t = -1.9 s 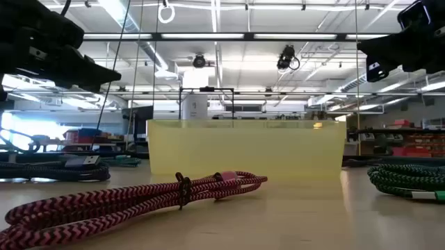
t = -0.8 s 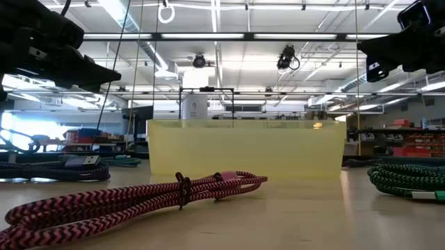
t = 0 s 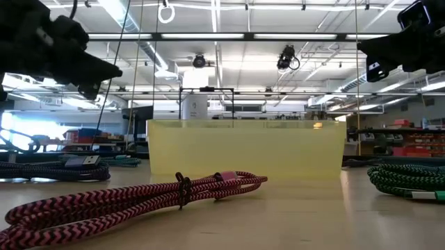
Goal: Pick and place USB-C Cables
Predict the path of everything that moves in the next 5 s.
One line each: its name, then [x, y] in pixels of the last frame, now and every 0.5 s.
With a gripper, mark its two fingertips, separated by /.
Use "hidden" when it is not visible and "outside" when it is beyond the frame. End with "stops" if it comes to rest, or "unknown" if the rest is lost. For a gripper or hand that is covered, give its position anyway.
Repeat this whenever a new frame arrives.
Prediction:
robot's left gripper: [121, 75]/[120, 73] [129, 78]/[129, 75] [130, 58]/[130, 54] [154, 50]/[154, 49] [183, 84]/[184, 84] [187, 125]/[181, 130] [189, 134]/[181, 139] [186, 143]/[178, 148] [194, 148]/[186, 153] [201, 148]/[194, 154] [199, 153]/[192, 158]
robot's right gripper: [360, 47]/[358, 48] [360, 47]/[358, 48] [357, 16]/[356, 17] [361, 0]/[360, 2] outside outside outside outside outside stops

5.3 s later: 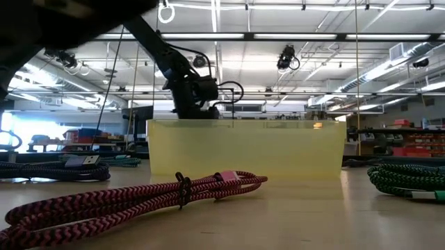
gray braided cable bundle: hidden hidden hidden [219, 51] hidden hidden hidden hidden [259, 10] [263, 25] [238, 56]
robot's left gripper: [203, 157]/[196, 160] [198, 160]/[192, 163] [195, 159]/[195, 159] [226, 68]/[226, 68] outside outside outside outside [200, 9]/[201, 8] [171, 23]/[171, 23] [171, 20]/[171, 20]
robot's right gripper: outside outside outside outside outside outside outside outside outside [265, 12]/[265, 14] [218, 35]/[218, 36]

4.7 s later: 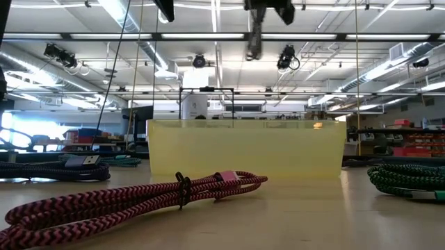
translucent yellow plastic bin: [246, 149] [246, 149] [246, 149] [246, 149] [246, 149] [247, 149] [252, 149] [264, 149] [270, 149] stops
gray braided cable bundle: [256, 28] [227, 75] [226, 91] [225, 107] [230, 118] [247, 117] [277, 106] [272, 115] [255, 126] [246, 131] [240, 133]
robot's right gripper: [244, 5]/[244, 6] [223, 55]/[224, 56] [268, 73]/[269, 74] [234, 80]/[234, 82] [236, 104]/[237, 105] [237, 96]/[238, 97] [268, 87]/[268, 88] [263, 119]/[262, 120] [257, 148]/[256, 149] [251, 154]/[248, 155] [228, 111]/[225, 114]

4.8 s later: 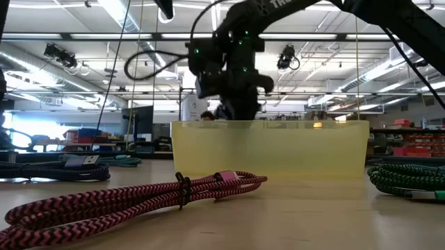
teal braided cable bundle: [101, 161] [101, 161] [101, 161] [101, 161] [101, 161] [101, 161] [101, 161] [100, 161] [96, 156] [144, 124] [231, 80]
robot's left gripper: [170, 19]/[171, 18] [170, 15]/[170, 15] [150, 24]/[150, 24] [104, 103]/[102, 103] [110, 132]/[97, 134] [110, 147]/[96, 151] [112, 150]/[97, 152] [110, 164]/[96, 167] [99, 167]/[97, 167] [165, 94]/[165, 93] [241, 68]/[241, 67]
robot's right gripper: [238, 141]/[234, 143] [240, 76]/[239, 78] [283, 14]/[284, 17] outside outside outside outside outside outside outside outside

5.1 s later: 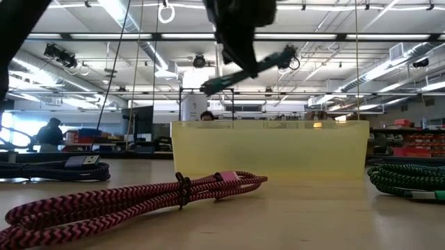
teal braided cable bundle: [248, 72] [256, 117] [261, 150] [264, 155] stops
robot's left gripper: [255, 75]/[255, 74] [262, 147]/[262, 146] [264, 153]/[264, 153] [262, 155]/[263, 155] [263, 153]/[264, 153] [254, 85]/[256, 84] [197, 41]/[197, 41] [184, 16]/[184, 16] [182, 14]/[183, 14] outside outside
robot's right gripper: outside outside outside outside outside outside outside [353, 30]/[354, 33] [362, 75]/[363, 77] [387, 113]/[387, 118] [433, 110]/[428, 117]

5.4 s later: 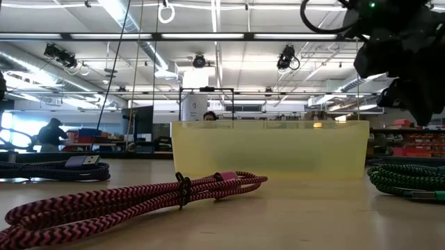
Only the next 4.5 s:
teal braided cable bundle: [410, 162] [410, 162] [420, 150] [429, 137] [359, 76] [280, 62] [271, 114] [268, 132] [268, 137] [268, 139]
robot's right gripper: [438, 113]/[426, 123] outside/[421, 157] outside/[425, 183] outside [309, 13]/[309, 14] [263, 58]/[263, 59] [266, 120]/[266, 121] [258, 131]/[258, 132] [257, 129]/[257, 130] [256, 135]/[256, 135]

